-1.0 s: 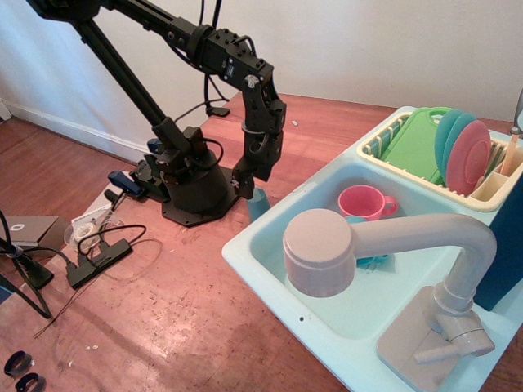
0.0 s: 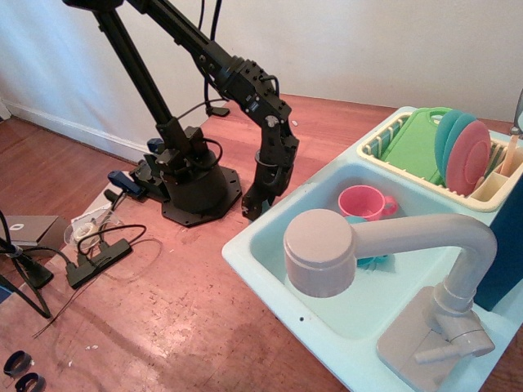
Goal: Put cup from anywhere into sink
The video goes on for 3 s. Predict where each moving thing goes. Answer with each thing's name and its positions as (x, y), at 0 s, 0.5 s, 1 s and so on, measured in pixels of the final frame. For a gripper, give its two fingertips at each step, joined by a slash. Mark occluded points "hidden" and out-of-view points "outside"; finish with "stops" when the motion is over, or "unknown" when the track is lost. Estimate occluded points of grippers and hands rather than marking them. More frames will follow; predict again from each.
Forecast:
small blue cup: (261, 210) (264, 190) (288, 134) (346, 159) (398, 200) (370, 193) (369, 198)
pink mug: (364, 205) (364, 205) (364, 205) (369, 205) (377, 206) (371, 205) (369, 205)
black robot gripper: (253, 220)/(270, 204) (257, 201)/(273, 185) (279, 146)/(298, 127) (336, 174)/(357, 156) (384, 218)/(408, 200) (377, 166)/(404, 144) (338, 105)/(366, 83)

